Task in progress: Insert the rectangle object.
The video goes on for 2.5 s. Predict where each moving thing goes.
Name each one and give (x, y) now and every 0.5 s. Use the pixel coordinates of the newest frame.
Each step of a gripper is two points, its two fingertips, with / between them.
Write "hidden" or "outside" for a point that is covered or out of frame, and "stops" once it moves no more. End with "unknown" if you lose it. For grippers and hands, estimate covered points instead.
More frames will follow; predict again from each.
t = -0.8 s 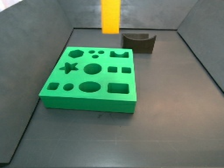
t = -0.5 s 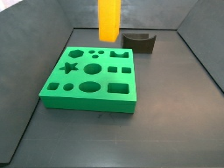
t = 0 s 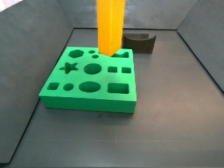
orange rectangular block: (111, 19) (112, 27) (113, 36) (114, 45) (116, 55) (120, 62)
gripper: outside (119, 8)/(106, 4) (117, 22)/(110, 15) (115, 38)/(113, 30) (118, 46)/(119, 37) (122, 51)/(123, 42)

